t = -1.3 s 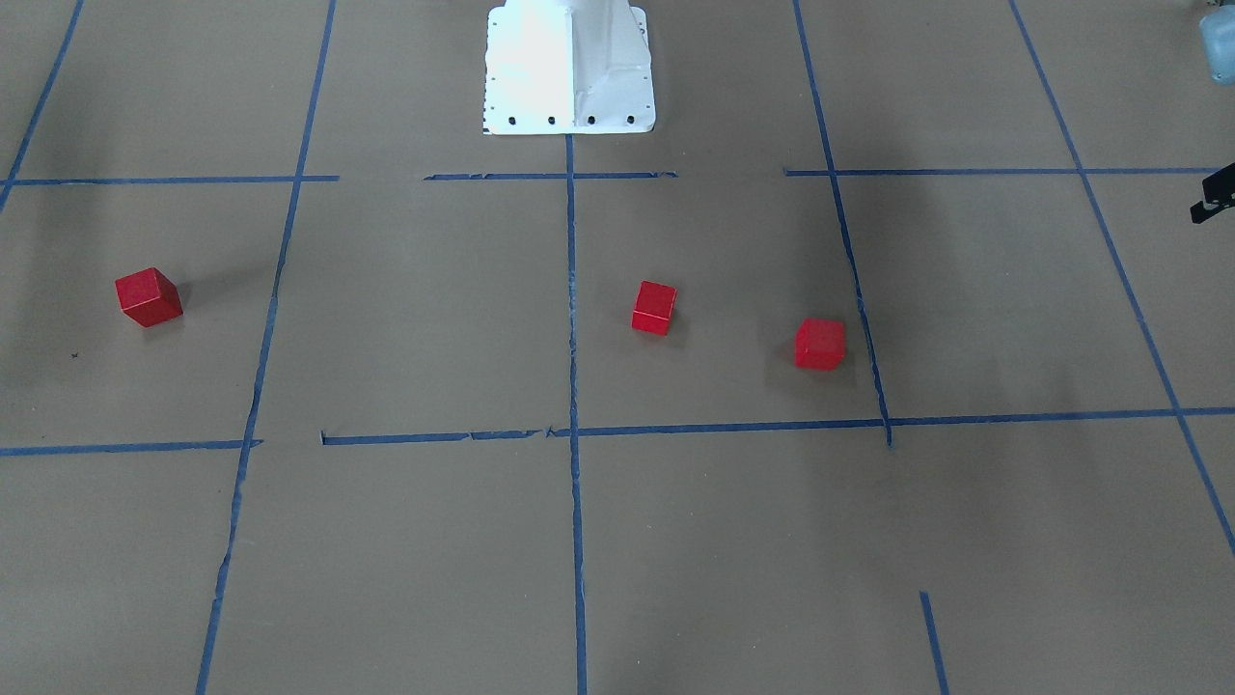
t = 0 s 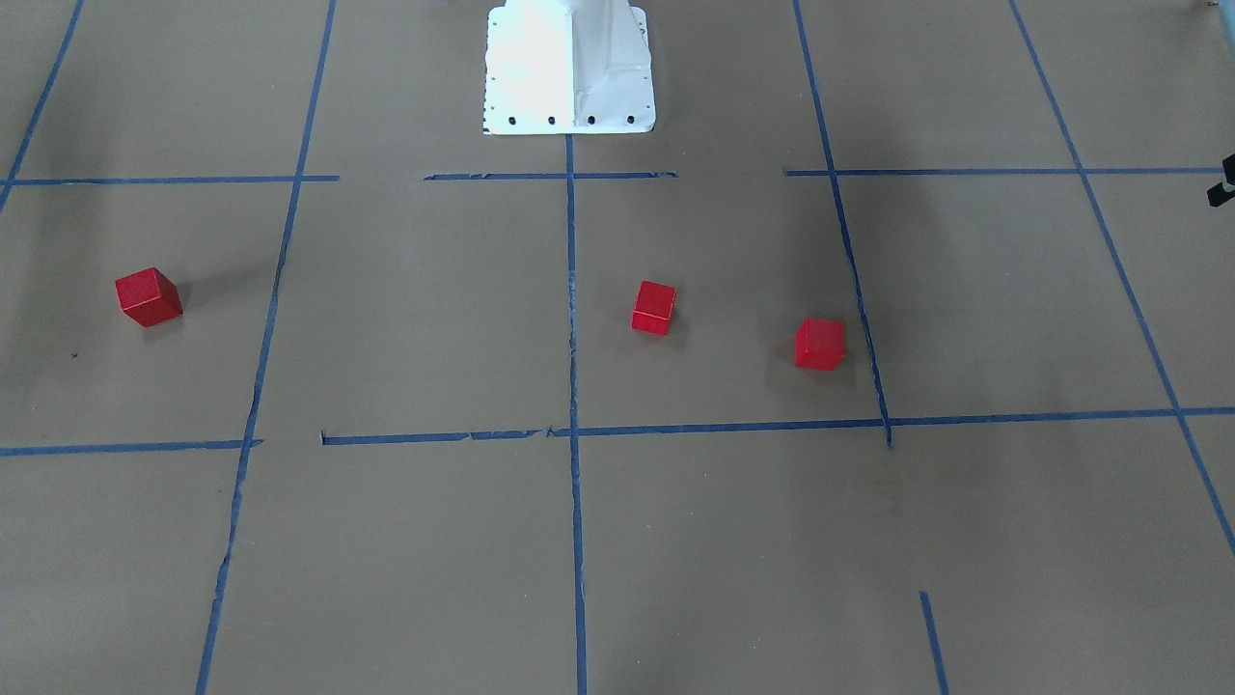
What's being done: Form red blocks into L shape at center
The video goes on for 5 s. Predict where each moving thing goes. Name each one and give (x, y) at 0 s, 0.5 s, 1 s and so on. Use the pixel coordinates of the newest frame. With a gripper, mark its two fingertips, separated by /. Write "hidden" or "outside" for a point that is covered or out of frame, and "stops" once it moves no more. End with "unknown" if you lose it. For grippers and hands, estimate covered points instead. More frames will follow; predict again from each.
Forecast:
red block: (149, 297) (149, 297) (149, 297) (149, 297) (149, 297) (149, 297) (149, 297) (150, 297) (240, 283) (374, 261) (507, 239)
robot's right gripper: outside outside outside (28, 230)/outside (102, 254)/(28, 281) (160, 270)/(87, 293) (174, 281)/(102, 302) (178, 294)/(116, 312) (222, 286)/(181, 299) (433, 255)/(394, 265) (561, 253)/(522, 258)

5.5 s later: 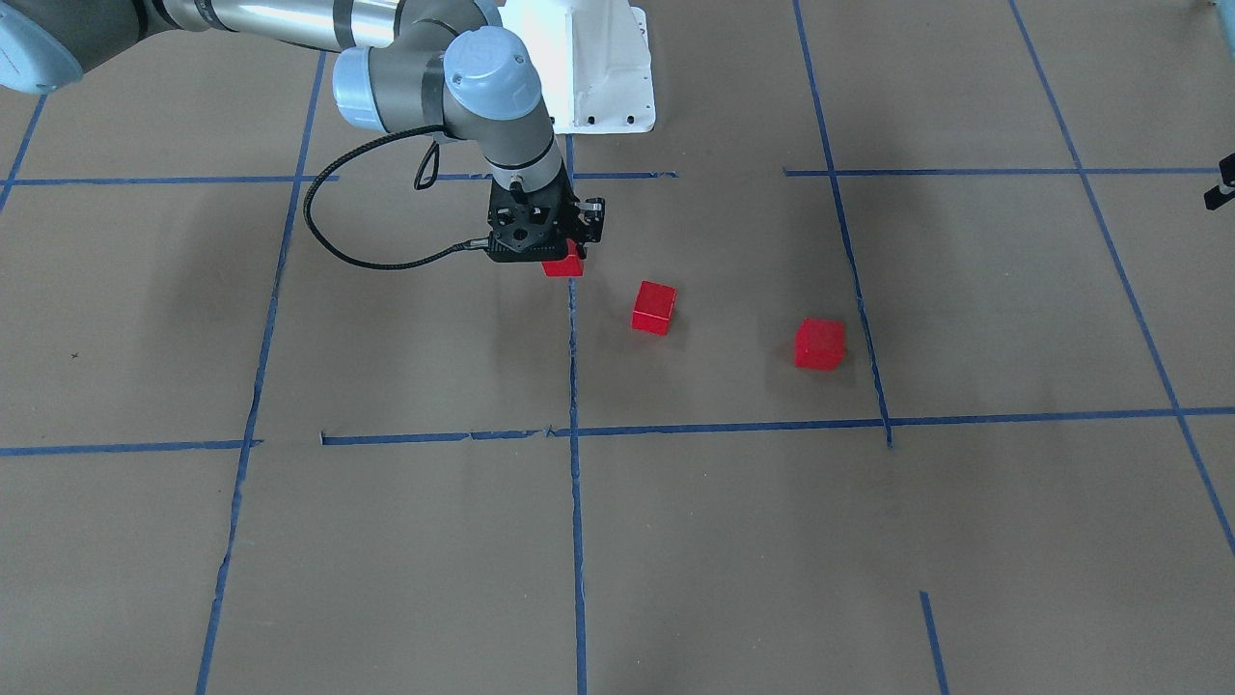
robot's left gripper: outside/(1212, 200) outside/(1212, 201) outside/(1212, 201) outside/(1212, 201) outside/(1212, 200) outside/(1207, 206) (1155, 270)/(1083, 246) (948, 299)/(882, 267) (807, 296)/(743, 268) (752, 307)/(688, 284) (706, 300)/(645, 285)
robot's right gripper: (589, 266)/(551, 267) (599, 277)/(561, 276) (598, 279)/(560, 280) (596, 281)/(558, 282) (598, 280)/(555, 281) (606, 271)/(539, 274) (531, 248)/(463, 254) (432, 224)/(363, 235) (346, 212)/(276, 225) (325, 204)/(255, 218) (325, 205)/(255, 219)

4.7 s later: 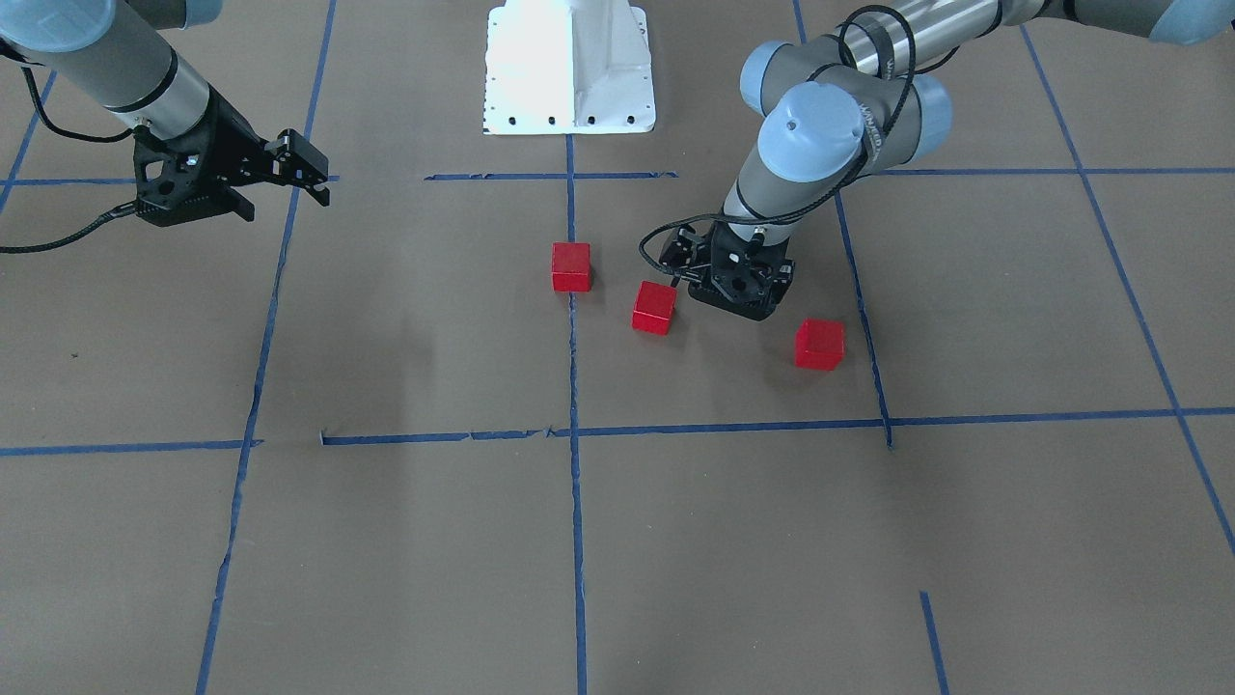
red block: (654, 307) (654, 307) (654, 307) (646, 309) (622, 315) (598, 320) (585, 316) (576, 306) stops
robot's left gripper: (734, 306)/(672, 285) (698, 299)/(638, 287) (688, 308)/(630, 297) (676, 312)/(637, 305) (660, 327)/(622, 321) (617, 329)/(578, 329) (599, 311)/(561, 313) (592, 304)/(554, 306) stops

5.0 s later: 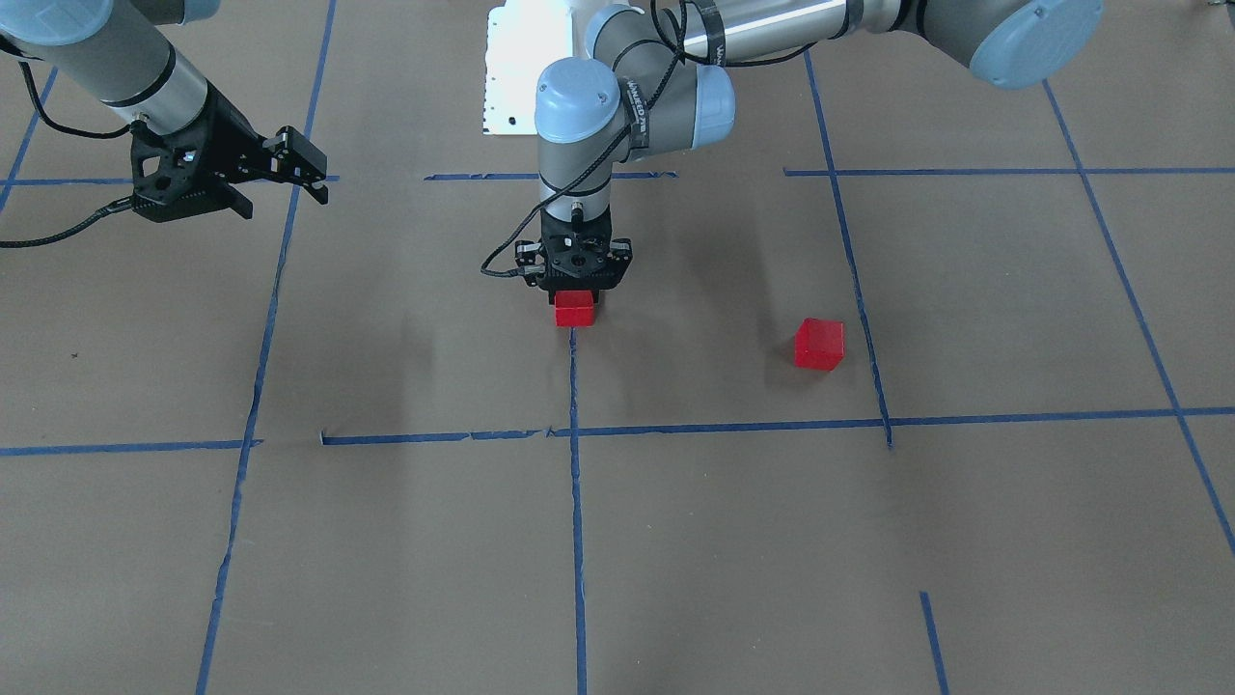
robot's left gripper: (593, 301)/(555, 302) (600, 299)/(547, 300) (615, 294)/(549, 294) (729, 325)/(662, 321) (861, 351)/(791, 346) (888, 356)/(819, 352) (865, 348)/(798, 342) (854, 344)/(791, 338) (848, 345)/(791, 340) (838, 346)/(794, 341) (824, 340)/(786, 345)

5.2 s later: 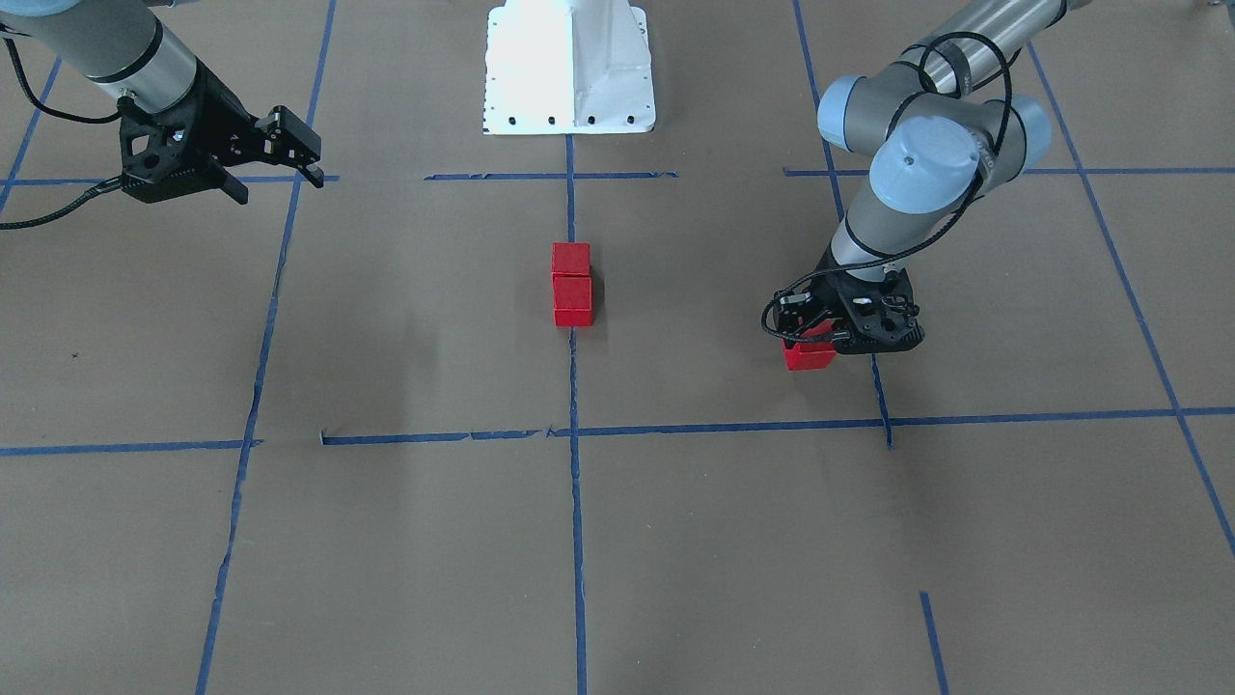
red block: (809, 344) (725, 312) (661, 292) (635, 295) (627, 295) (621, 295) (618, 295) (616, 295) stops
robot's left gripper: (806, 335)/(770, 346) (707, 292)/(689, 321) (667, 278)/(662, 311) (636, 282)/(636, 316) (624, 281)/(628, 315) (617, 283)/(619, 317) (614, 283)/(617, 316) (613, 285)/(615, 318) (607, 286)/(609, 319) (606, 269)/(609, 324) (603, 263)/(604, 319)

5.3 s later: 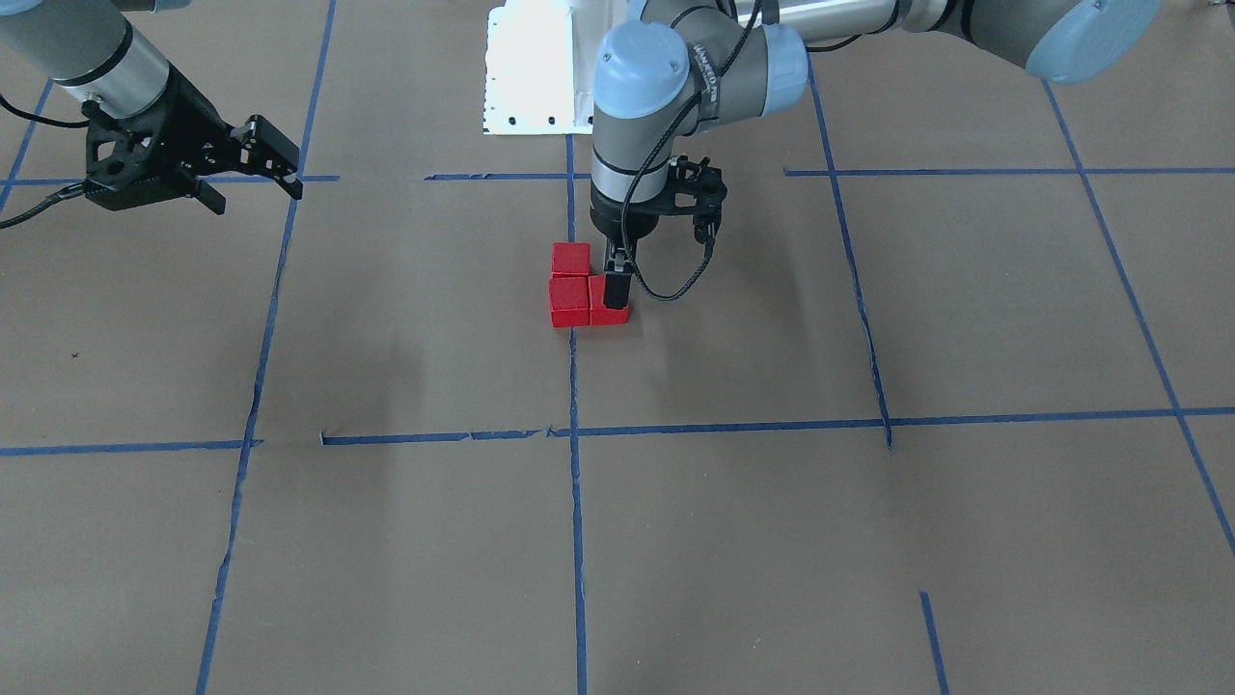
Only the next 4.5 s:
robot's left gripper: (625, 249)/(618, 306) (724, 238)/(699, 291) (873, 249)/(831, 294) (1067, 249)/(1003, 273) (1198, 239)/(1122, 241) outside/(1211, 215) outside/(1224, 195) outside/(1233, 197) stops
robot's right gripper: (284, 201)/(212, 213) (165, 243)/(91, 252) (15, 288)/outside outside outside outside outside stops

